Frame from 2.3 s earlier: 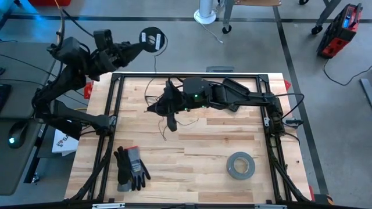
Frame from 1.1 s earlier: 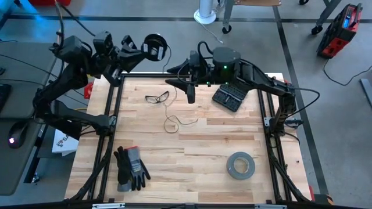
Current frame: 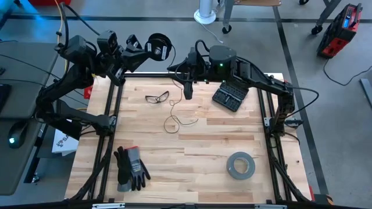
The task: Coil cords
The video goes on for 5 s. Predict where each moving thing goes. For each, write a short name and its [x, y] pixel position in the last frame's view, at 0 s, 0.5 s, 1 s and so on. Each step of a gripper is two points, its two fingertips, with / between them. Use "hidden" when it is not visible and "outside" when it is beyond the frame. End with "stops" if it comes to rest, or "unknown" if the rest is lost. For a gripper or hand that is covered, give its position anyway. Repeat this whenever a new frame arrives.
black wire spool: [159, 47] [159, 47] [164, 44] [166, 55] [166, 70] [160, 83] [158, 86] [153, 64] [151, 60] [151, 59] [155, 61]
thin loose wire: [175, 104] [174, 104] [174, 106] [170, 109] [169, 113] [171, 116] [172, 116] [174, 112] [173, 109] [172, 109] [169, 109]
robot's left gripper: [151, 52]/[151, 52] [152, 52]/[152, 52] [155, 49]/[155, 49] [161, 57]/[161, 57] [161, 68]/[161, 68] [148, 81]/[148, 81] [150, 88]/[150, 88] [147, 70]/[147, 70] [146, 67]/[146, 67] stops
robot's right gripper: [166, 75]/[167, 70] [166, 75]/[167, 71] [160, 78]/[160, 78] [152, 81]/[152, 81] [153, 74]/[153, 74] [154, 65]/[154, 65] [157, 60]/[157, 60] [162, 65]/[162, 65] [164, 75]/[165, 72] [166, 83]/[168, 77] [167, 80]/[167, 80]

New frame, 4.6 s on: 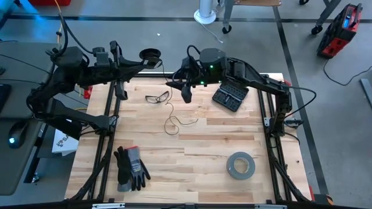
black wire spool: [151, 59] [156, 62] [161, 65] [160, 75] [156, 84] [154, 79] [148, 68] [143, 59] [141, 61] [138, 62] [135, 60]
thin loose wire: [172, 109] [168, 109] [164, 110] [165, 112] [169, 113] [169, 111] [169, 107] [168, 103] [167, 103] stops
robot's left gripper: [145, 65]/[145, 65] [146, 63]/[146, 63] [153, 65]/[153, 65] [155, 79]/[155, 79] [149, 91]/[149, 91] [147, 76]/[147, 76] [145, 71]/[145, 71] [137, 64]/[137, 64] [134, 63]/[134, 63] [134, 69]/[134, 69] [128, 65]/[128, 66]
robot's right gripper: [167, 84]/[168, 78] [163, 83]/[163, 83] [151, 79]/[151, 79] [149, 71]/[149, 71] [155, 66]/[155, 66] [163, 68]/[163, 68] [164, 71]/[166, 67] [168, 78]/[171, 69] [170, 78]/[173, 69] [172, 79]/[174, 70] [175, 75]/[178, 69]

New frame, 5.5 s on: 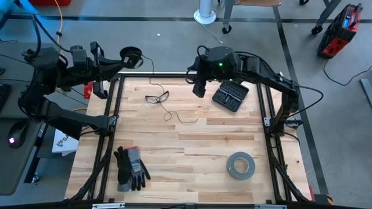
black wire spool: [131, 57] [139, 59] [143, 59] [146, 59] [148, 59] [146, 58] [148, 58] [150, 59] [151, 59] [151, 56] [168, 64]
thin loose wire: [163, 101] [165, 103] [166, 103] [167, 103] [168, 103] [168, 102] [168, 102] [169, 102] [169, 102] [169, 100] [170, 108]
robot's left gripper: [129, 64]/[129, 64] [134, 65]/[134, 65] [133, 63]/[133, 63] [134, 62]/[134, 62] [143, 64]/[143, 64] [141, 62]/[141, 63] [141, 62]/[141, 62] [144, 64]/[144, 64] [145, 63]/[145, 63] [145, 61]/[145, 61] [161, 67]/[161, 67]
robot's right gripper: [185, 77]/[188, 70] [171, 96]/[172, 90] [164, 92]/[166, 86] [163, 89]/[165, 84] [162, 94]/[163, 88] [163, 90]/[164, 84] [164, 90]/[166, 83] [163, 88]/[165, 81] [160, 87]/[162, 81] [160, 85]/[160, 85] [156, 96]/[156, 96]

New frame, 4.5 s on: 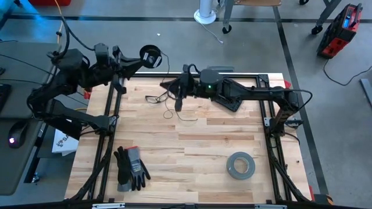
black wire spool: [151, 56] [168, 64] [165, 62] [153, 59] [140, 59] [130, 54] [138, 58] [151, 65] [162, 71] [165, 76] [167, 78]
thin loose wire: [169, 100] [170, 108] [165, 108] [166, 109] [166, 107] [159, 107] [159, 109] [161, 112] [164, 114] [166, 114] [167, 114]
robot's left gripper: [145, 61]/[145, 61] [161, 67]/[161, 67] [160, 59]/[160, 59] [152, 58]/[152, 58] [132, 56]/[132, 56] [118, 49]/[118, 49] [134, 64]/[134, 64] [155, 72]/[155, 72] [157, 71]/[157, 71] [153, 74]/[153, 78] [160, 81]/[161, 88]
robot's right gripper: [160, 85]/[160, 85] [156, 96]/[156, 96] [141, 109]/[141, 109] [141, 106]/[142, 102] [148, 112]/[148, 102] [151, 100]/[153, 92] [164, 89]/[164, 80] [168, 79]/[169, 70] [168, 80]/[169, 75] [173, 79]/[173, 79] [173, 83]/[173, 83]

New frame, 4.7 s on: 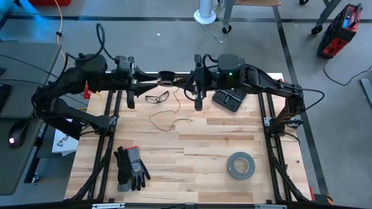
black wire spool: [166, 78] [167, 78] [166, 77] [157, 70] [149, 63] [146, 59] [149, 56] [159, 57] [163, 61] [163, 69] [162, 83]
thin loose wire: [167, 114] [167, 114] [166, 114] [165, 113] [169, 109] [170, 107] [169, 105] [166, 104] [164, 107] [165, 109] [166, 113]
robot's left gripper: [155, 78]/[156, 84] [163, 82]/[163, 90] [163, 84]/[163, 84] [153, 79]/[153, 79] [146, 71]/[146, 71] [142, 66]/[142, 66] [141, 64]/[141, 64] [153, 60]/[153, 60] [159, 68]/[159, 68] [159, 76]/[159, 76] [159, 89]/[159, 89]
robot's right gripper: [173, 83]/[173, 83] [173, 84]/[173, 84] [173, 84]/[173, 84] [182, 89]/[183, 80] [162, 92]/[163, 84] [161, 92]/[161, 86] [160, 91]/[160, 91] [151, 88]/[151, 88] [151, 79]/[151, 79] [151, 76]/[151, 76] [152, 73]/[152, 73]

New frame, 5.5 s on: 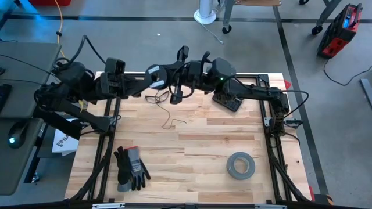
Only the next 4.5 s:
black wire spool: [157, 77] [157, 62] [151, 57] [152, 59] [156, 60] [161, 65] [161, 70] [161, 75] [163, 88] [165, 102]
thin loose wire: [167, 111] [162, 108] [161, 106] [162, 107] [160, 108] [161, 111] [162, 112] [161, 109] [162, 104] [164, 99]
robot's left gripper: [153, 80]/[153, 80] [153, 68]/[153, 68] [149, 64]/[149, 64] [147, 66]/[147, 66] [152, 65]/[152, 65] [160, 71]/[160, 71] [158, 78]/[158, 78] [158, 79]/[158, 79] [159, 88]/[159, 88] [159, 106]/[159, 106]
robot's right gripper: [153, 68]/[153, 68] [150, 74]/[150, 74] [150, 76]/[150, 76] [149, 79]/[149, 79] [147, 82]/[147, 82] [147, 80]/[147, 80] [148, 74]/[148, 74] [148, 71]/[148, 71] [149, 69]/[150, 63] [151, 62]/[152, 57]

